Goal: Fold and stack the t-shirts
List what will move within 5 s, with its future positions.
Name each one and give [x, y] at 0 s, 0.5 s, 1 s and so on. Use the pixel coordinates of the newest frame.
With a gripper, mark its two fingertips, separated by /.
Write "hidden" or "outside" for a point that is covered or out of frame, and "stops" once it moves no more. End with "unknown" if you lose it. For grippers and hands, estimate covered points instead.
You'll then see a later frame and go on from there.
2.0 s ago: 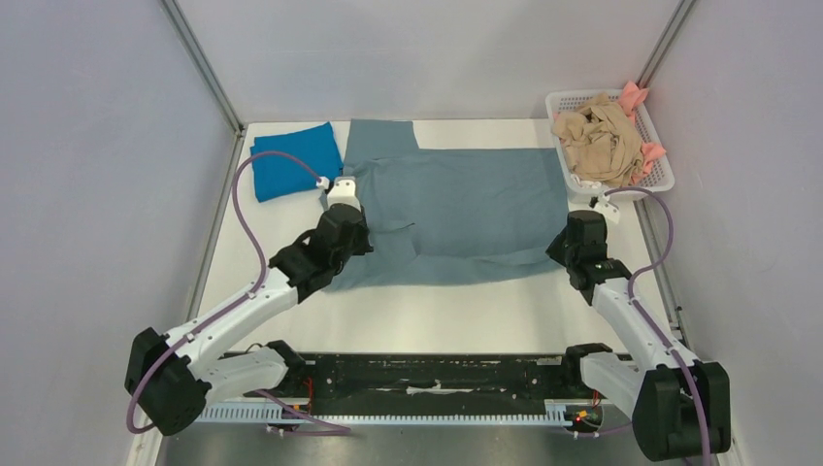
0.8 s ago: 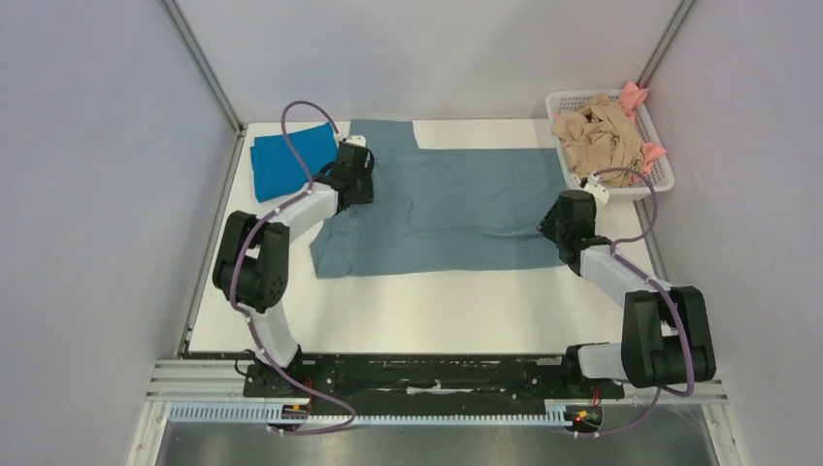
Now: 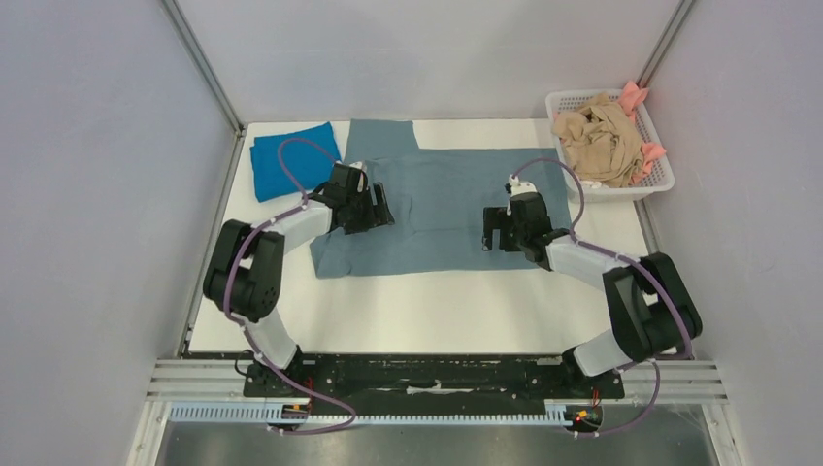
grey-blue t-shirt: [440, 206] [443, 226] [444, 255] [441, 261] stops
robot's left gripper: [368, 228]/[393, 221] [379, 258]/[404, 253] [370, 293]/[397, 287] [362, 290]/[391, 284] [364, 281]/[394, 275] [368, 201]/[396, 190] [368, 161]/[392, 152] [381, 159]/[402, 148] [401, 167]/[408, 164] [394, 168]/[394, 168] [370, 168]/[370, 168]
robot's right gripper: [485, 238]/[519, 236] [496, 270]/[529, 268] [499, 291]/[530, 294] [496, 308]/[528, 312] [498, 319]/[531, 323] [502, 252]/[535, 256] [500, 240]/[535, 244] [500, 240]/[534, 244] [501, 245]/[535, 248] [522, 238]/[559, 246] [515, 207]/[551, 215]

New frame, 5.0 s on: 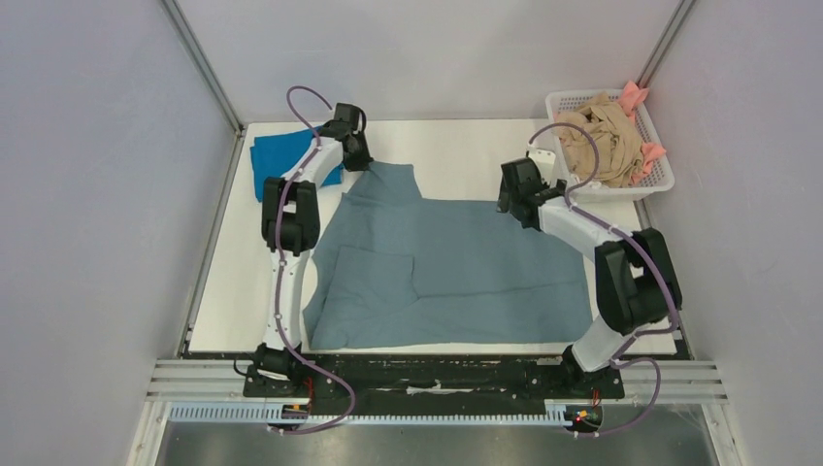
grey-blue t-shirt: [438, 265] [435, 260] [435, 260] [436, 263] [437, 264] [439, 267] [441, 274] [443, 284] [445, 290] stops
robot's left gripper: [367, 168]/[367, 168] [358, 169]/[358, 169] [363, 170]/[363, 170] [363, 171]/[363, 171] [368, 171]/[368, 171] [376, 180]/[376, 180] [378, 221]/[378, 221] [362, 252]/[362, 252] [348, 281]/[348, 281] [339, 307]/[346, 304] [346, 286]/[370, 275]
robot's right gripper: [514, 204]/[550, 211] [518, 173]/[551, 181] [521, 178]/[551, 184] [541, 197]/[554, 201] [550, 201]/[551, 201] [546, 206]/[547, 206] [550, 226]/[550, 226] [556, 235]/[557, 235] [564, 241]/[565, 241] [563, 265]/[579, 268] [542, 249]/[581, 257]

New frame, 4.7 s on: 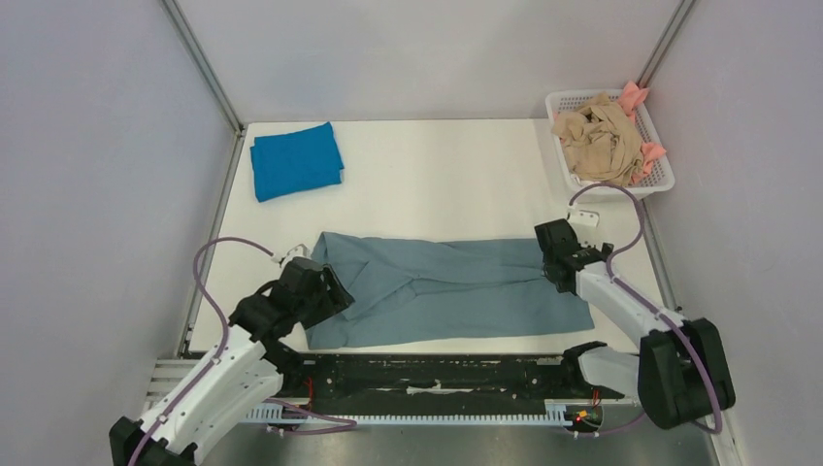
grey-blue t-shirt: [445, 291] [445, 292] [463, 259] [466, 244] [459, 241] [460, 235] stops
robot's left gripper: [328, 312]/[352, 299] [362, 284]/[387, 273] [404, 211]/[425, 196] [466, 171]/[477, 151] [461, 160]/[469, 138] [454, 151]/[463, 130] [450, 145]/[472, 133] [401, 312]/[431, 315] [405, 333]/[428, 335] [424, 337]/[424, 337] [418, 338]/[418, 338]
robot's right gripper: [562, 269]/[599, 277] [494, 260]/[526, 258] [479, 265]/[507, 260] [431, 297]/[452, 285] [444, 293]/[469, 281] [467, 273]/[497, 265] [490, 279]/[524, 278] [497, 305]/[530, 303] [495, 313]/[527, 311] [496, 315]/[524, 313] [498, 327]/[517, 324]

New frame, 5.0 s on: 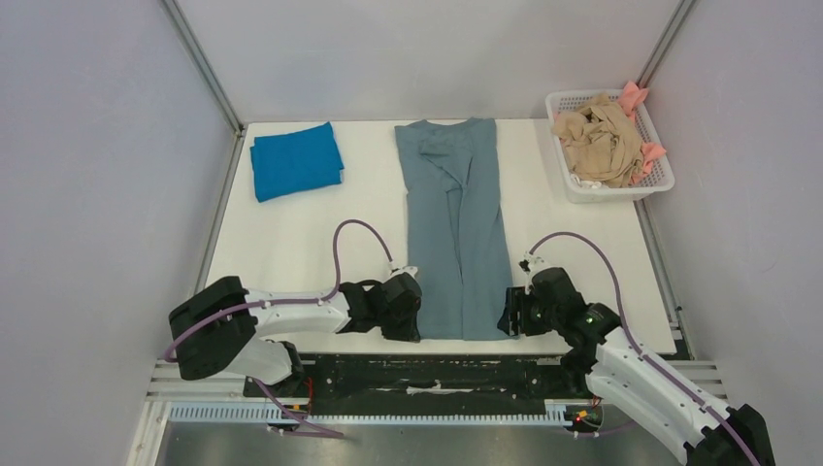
grey-blue t-shirt: [457, 230] [456, 237] [455, 238] [453, 216] [453, 201] stops
robot's left gripper: [418, 338]/[418, 338] [412, 342]/[412, 342] [416, 342]/[416, 342] [418, 266]/[418, 266] [416, 221]/[416, 221] [411, 210]/[411, 210] [393, 214]/[416, 210] [386, 239]/[410, 233] [400, 262]/[416, 257] [411, 262]/[411, 262] [412, 262]/[412, 262]
robot's right gripper: [498, 327]/[517, 325] [509, 339]/[509, 339] [507, 331]/[508, 331] [501, 254]/[501, 254] [504, 216]/[505, 216] [501, 202]/[501, 202] [486, 197]/[515, 197] [472, 231]/[503, 225] [488, 252]/[520, 251] [493, 257]/[526, 259] [495, 259]/[511, 261]

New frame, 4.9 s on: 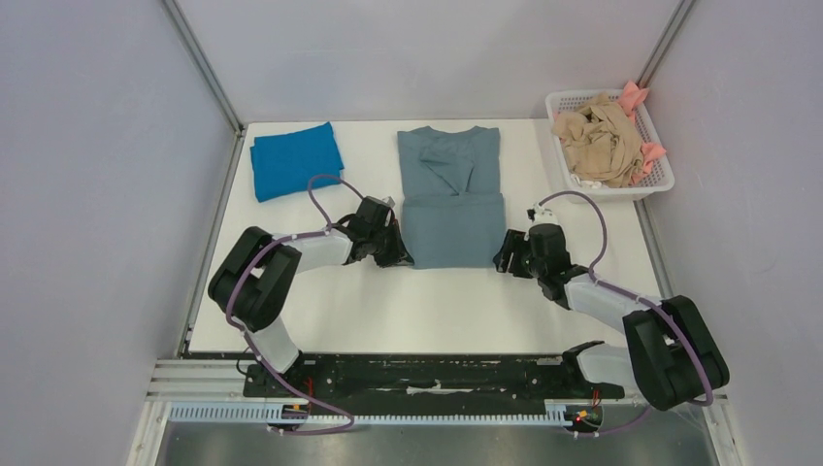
grey-blue t-shirt: [453, 197] [454, 205] [449, 223] [435, 241] [426, 238] [422, 216] [420, 205] [420, 201] [420, 200] [419, 199] [421, 209]
robot's left gripper: [412, 262]/[412, 262] [412, 262]/[412, 262] [408, 292]/[408, 292] [391, 328]/[391, 328] [400, 298]/[400, 298] [383, 234]/[383, 234] [372, 194]/[372, 194] [369, 177]/[369, 177] [369, 176]/[370, 175] [368, 171]/[388, 158] [392, 207]/[411, 195]
robot's right gripper: [494, 258]/[514, 261] [499, 265]/[499, 265] [493, 295]/[493, 295] [481, 320]/[481, 320] [480, 305]/[480, 305] [474, 230]/[475, 230] [471, 182]/[471, 182] [461, 160]/[462, 160] [455, 159]/[458, 159] [437, 153]/[463, 155] [424, 217]/[447, 215]

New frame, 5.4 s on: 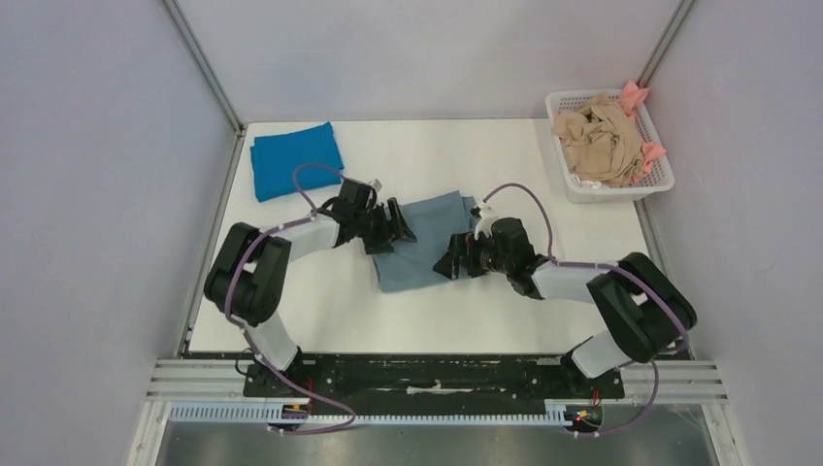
grey-blue t-shirt: [424, 243] [428, 251] [428, 252] [443, 244] [430, 227] [402, 205] [362, 163] [337, 149] [322, 139] [315, 139] [308, 140]
robot's left gripper: [393, 248]/[415, 239] [371, 253]/[398, 244] [373, 270]/[397, 256] [403, 251]/[406, 249] [392, 233]/[392, 233] [366, 176]/[366, 176] [331, 133]/[331, 133] [303, 113]/[303, 113] [301, 104]/[301, 104] [298, 94]/[298, 94] [282, 94]/[282, 94]
robot's right gripper: [435, 266]/[459, 259] [461, 259]/[488, 252] [475, 260]/[506, 257] [481, 260]/[513, 257] [489, 259]/[523, 257] [496, 259]/[531, 256] [499, 261]/[536, 259] stops

